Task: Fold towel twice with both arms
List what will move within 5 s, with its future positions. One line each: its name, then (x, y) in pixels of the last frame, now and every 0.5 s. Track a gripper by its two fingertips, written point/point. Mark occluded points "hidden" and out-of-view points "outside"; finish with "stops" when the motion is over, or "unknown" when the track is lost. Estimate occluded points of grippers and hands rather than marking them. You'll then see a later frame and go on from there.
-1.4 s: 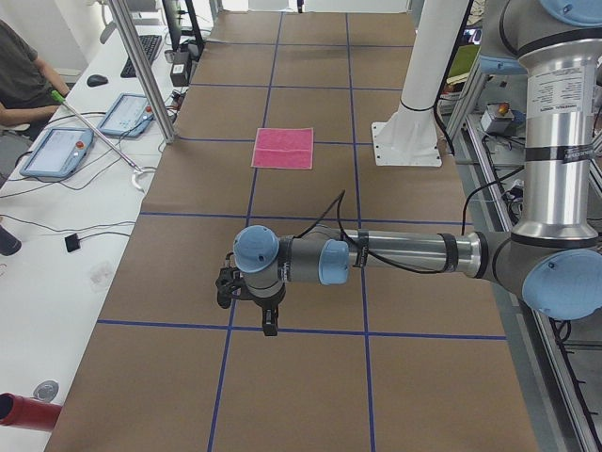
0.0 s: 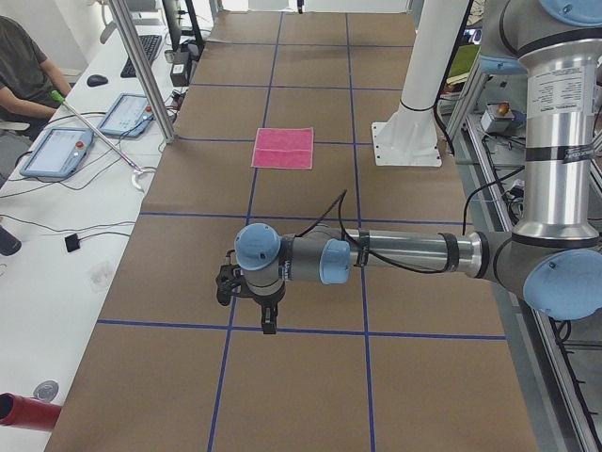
robot's left gripper: (272, 326)/(274, 292) (272, 326)/(274, 293) (273, 327)/(275, 293) (273, 327)/(275, 293) (271, 320)/(274, 287) (268, 280)/(267, 251) (273, 228)/(269, 202) (288, 188)/(280, 167) (294, 179)/(287, 158) stops
robot's right gripper: (304, 13)/(305, 5) (304, 14)/(305, 7) (303, 17)/(304, 10) (292, 26)/(295, 20) (283, 45)/(289, 40) (281, 68)/(290, 64) (292, 94)/(302, 90) (305, 111)/(314, 106) (306, 124)/(317, 119) (306, 129)/(317, 124) (306, 130)/(316, 126)

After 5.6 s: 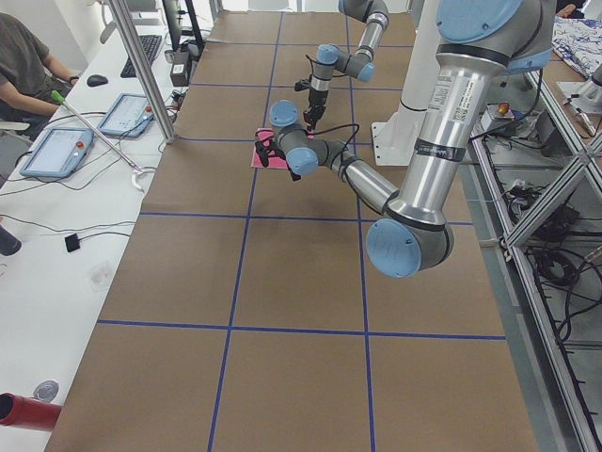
robot's left gripper: (295, 178)/(288, 158) (295, 177)/(287, 157) (295, 166)/(285, 147) (302, 163)/(292, 145) (309, 164)/(300, 146) (317, 164)/(307, 148) (317, 163)/(309, 148) (318, 163)/(311, 150) (319, 163)/(312, 152) stops
robot's right gripper: (309, 130)/(312, 129) (311, 128)/(311, 128) (312, 123)/(312, 123) (319, 121)/(319, 121) stops

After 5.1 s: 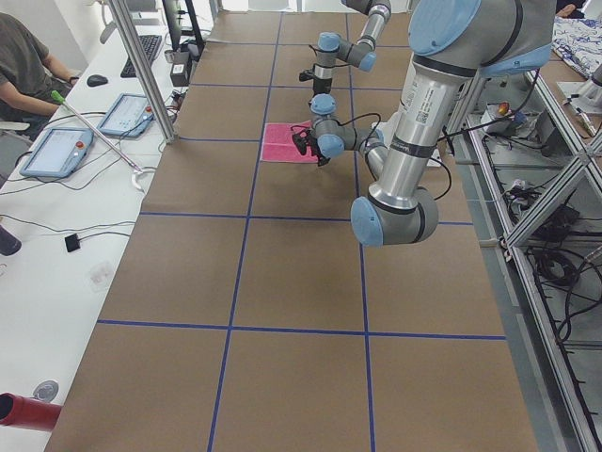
robot's left gripper: (320, 165)/(314, 155) (320, 165)/(315, 156) (320, 164)/(316, 157) (321, 164)/(316, 157) (321, 164)/(317, 157) (320, 164)/(317, 159) (319, 160)/(319, 160) (319, 154)/(319, 154) (314, 146)/(314, 146) (312, 143)/(312, 143) (315, 142)/(315, 142)

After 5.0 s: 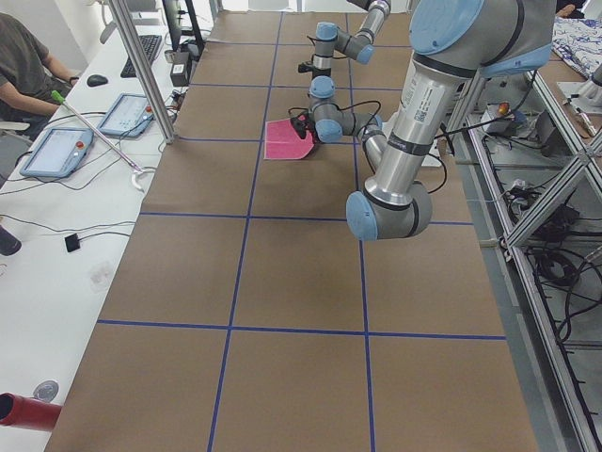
robot's left gripper: (315, 142)/(315, 142) (316, 142)/(316, 142) (307, 139)/(307, 139) (283, 135)/(283, 135) (272, 146)/(272, 146) (269, 148)/(269, 148) (269, 148)/(269, 148) (267, 147)/(267, 147) (265, 148)/(265, 147) (268, 151)/(261, 143) (265, 148)/(255, 136)
robot's right gripper: (318, 112)/(318, 112) (323, 112)/(323, 112) (314, 109)/(314, 109) (294, 109)/(294, 109) (284, 112)/(284, 112) (278, 113)/(278, 113) (277, 113)/(277, 113) (277, 113)/(277, 113) (278, 113)/(278, 113) (274, 114)/(281, 112) (280, 113)/(287, 111)

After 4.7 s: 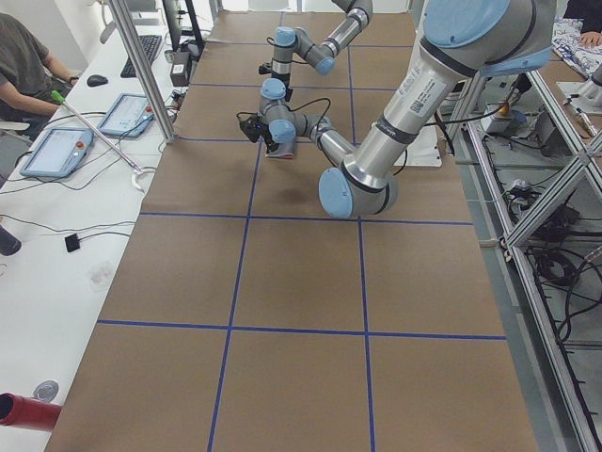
pink and grey towel: (281, 138) (281, 138) (281, 138) (281, 138) (281, 138) (282, 139) (284, 139) (285, 139) (302, 140) (309, 140) (309, 140)
robot's left gripper: (268, 151)/(257, 139) (265, 147)/(254, 134) (265, 147)/(254, 134) (265, 147)/(254, 134) (265, 147)/(254, 134) (265, 147)/(254, 134) (265, 146)/(254, 133) (265, 145)/(254, 132) (267, 140)/(256, 127) (272, 137)/(261, 124) (290, 144)/(279, 133)
robot's right gripper: (274, 114)/(282, 111) (288, 115)/(295, 113) (293, 118)/(300, 117) (289, 117)/(297, 116) (291, 119)/(300, 118) (293, 120)/(299, 120) (297, 119)/(297, 119) (304, 119)/(304, 119) (332, 128)/(332, 128) (331, 129)/(340, 126) (294, 110)/(311, 109)

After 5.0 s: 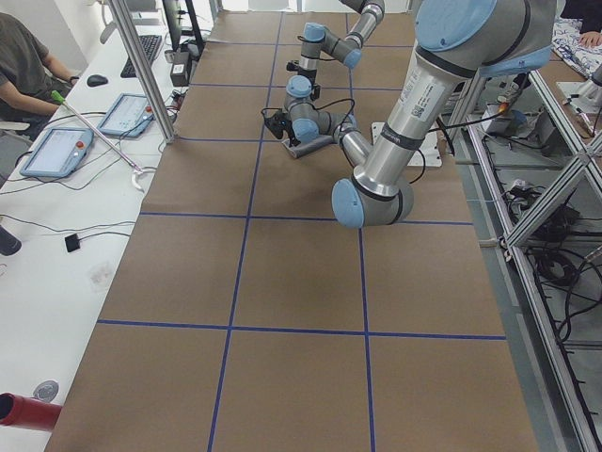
pink and grey towel: (309, 140) (309, 140) (309, 140) (308, 139) (298, 141) (287, 141) stops
robot's left gripper: (290, 145)/(280, 133) (302, 154)/(295, 146) (304, 155)/(298, 149) (300, 151)/(299, 151) (281, 145)/(281, 145) (259, 138)/(259, 137) (264, 139)/(255, 124) (284, 147)/(275, 134) (304, 152)/(296, 142) (308, 153)/(301, 144) (305, 147)/(305, 146)
robot's right gripper: (294, 110)/(310, 109) (285, 107)/(302, 106) (285, 107)/(301, 106) (285, 107)/(301, 106) (283, 106)/(300, 105) (281, 103)/(297, 102) stops

